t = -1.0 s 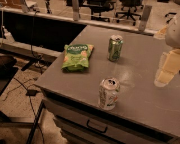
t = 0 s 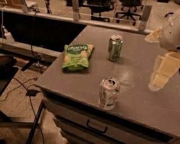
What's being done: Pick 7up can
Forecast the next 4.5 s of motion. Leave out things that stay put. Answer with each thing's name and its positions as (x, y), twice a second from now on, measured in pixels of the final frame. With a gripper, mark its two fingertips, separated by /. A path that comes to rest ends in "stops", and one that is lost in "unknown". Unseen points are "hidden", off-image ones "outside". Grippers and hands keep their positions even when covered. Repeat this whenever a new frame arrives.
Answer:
silver 7up can: (109, 93) (109, 93) (109, 93) (109, 93) (109, 93) (109, 93) (109, 93) (108, 93) (107, 91) (108, 79)
robot gripper: (146, 39)/(152, 89) (132, 43)/(140, 93) (118, 47)/(127, 97) (109, 50)/(119, 100) (109, 52)/(121, 101) (102, 58)/(119, 107) (100, 67)/(113, 103) (99, 74)/(107, 97) (99, 75)/(105, 94) (100, 62)/(106, 82)

